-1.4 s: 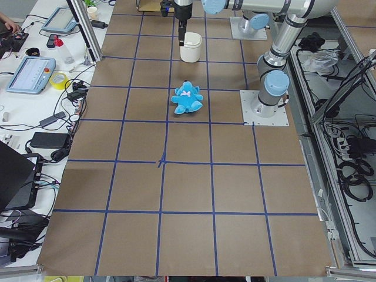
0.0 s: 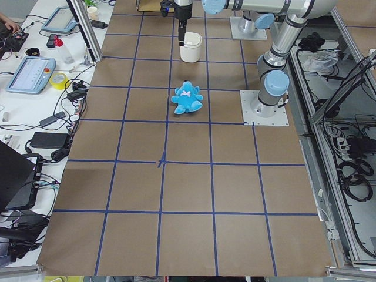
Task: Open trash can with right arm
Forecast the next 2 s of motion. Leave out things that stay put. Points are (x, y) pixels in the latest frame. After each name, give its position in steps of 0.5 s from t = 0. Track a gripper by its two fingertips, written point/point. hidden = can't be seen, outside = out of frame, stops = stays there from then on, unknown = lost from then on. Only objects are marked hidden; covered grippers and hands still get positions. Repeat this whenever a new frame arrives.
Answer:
right gripper: (183, 28)/(183, 28) (188, 32)/(188, 32) (192, 36)/(192, 35) (187, 32)/(187, 32) (183, 29)/(183, 29)

